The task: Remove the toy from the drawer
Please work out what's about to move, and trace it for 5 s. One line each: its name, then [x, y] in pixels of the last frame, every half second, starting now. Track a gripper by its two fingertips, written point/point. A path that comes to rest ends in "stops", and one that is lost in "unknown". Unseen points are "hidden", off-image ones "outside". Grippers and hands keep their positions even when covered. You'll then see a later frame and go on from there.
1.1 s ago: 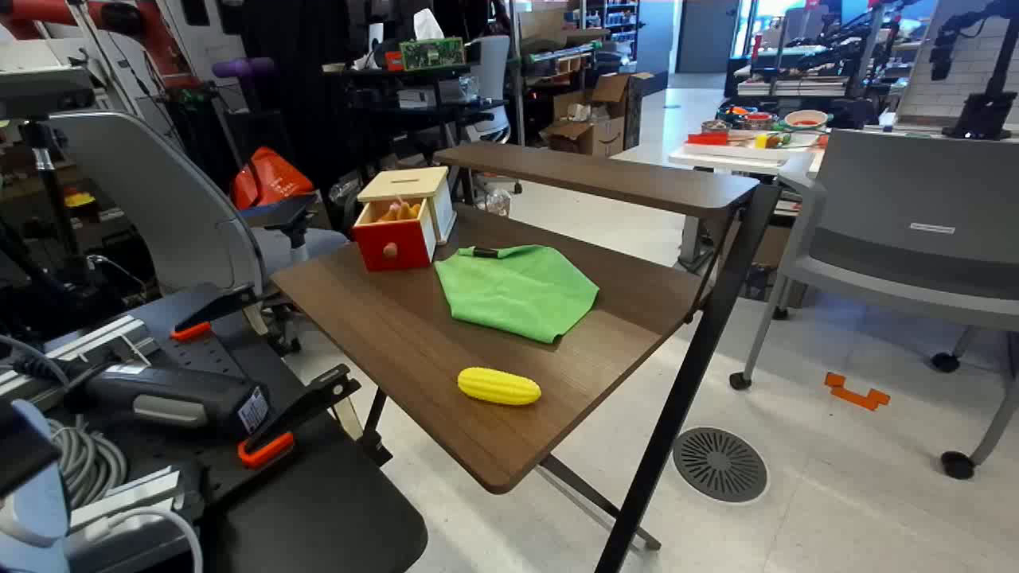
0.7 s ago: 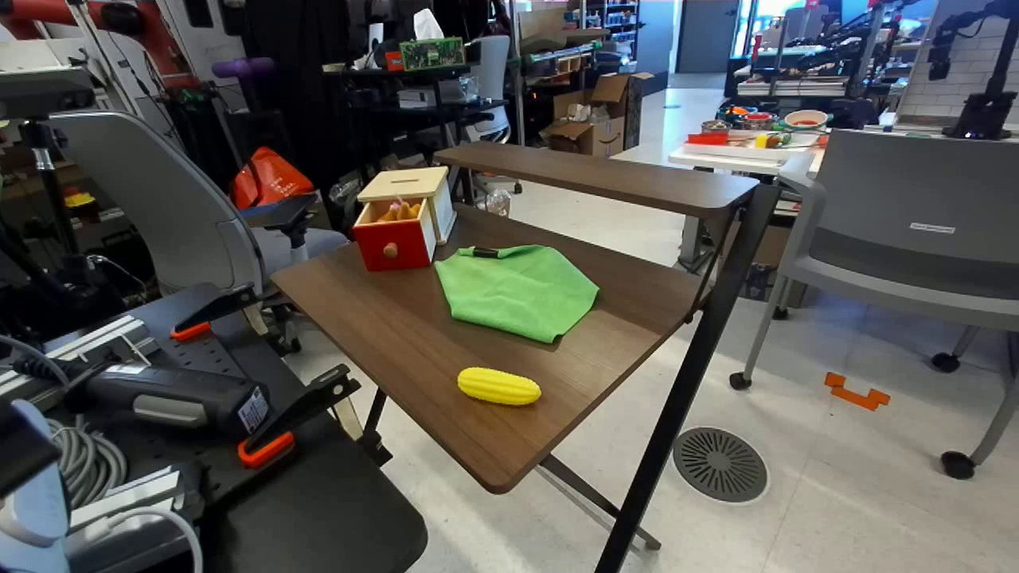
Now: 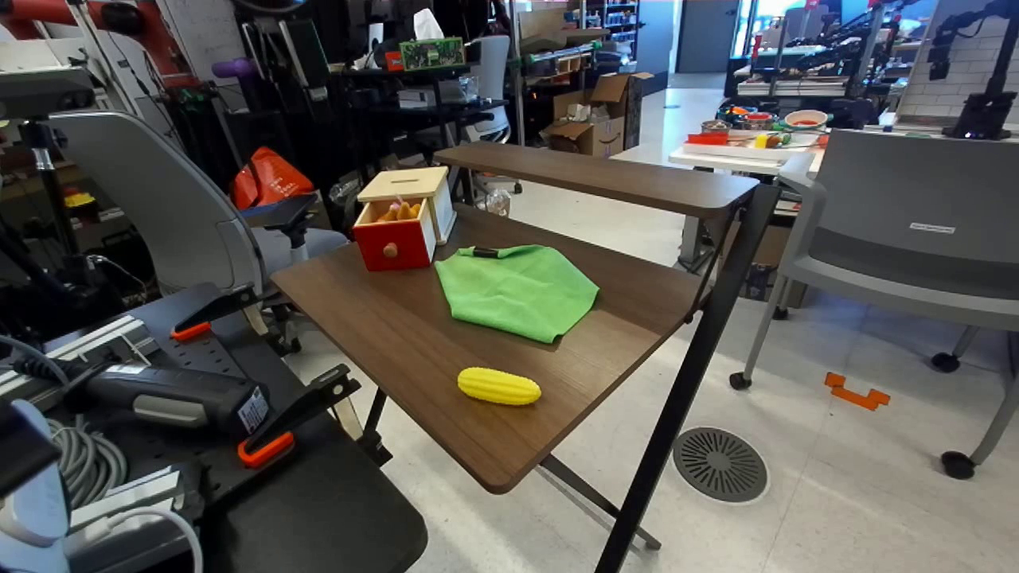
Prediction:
orange plush toy: [398, 215] [398, 215] [398, 215] [398, 215] [398, 215] [398, 215] [399, 205] [409, 190] [405, 245] [402, 310] [406, 350]
gripper: [326, 119]/[300, 112] [368, 181]/[344, 174] [391, 198]/[368, 190] [405, 207]/[382, 199] [408, 215]/[397, 211] [408, 212]/[405, 211] [404, 198]/[402, 198] [414, 179]/[413, 178] [399, 240]/[398, 238] [401, 302]/[400, 300] [404, 353]/[403, 345]

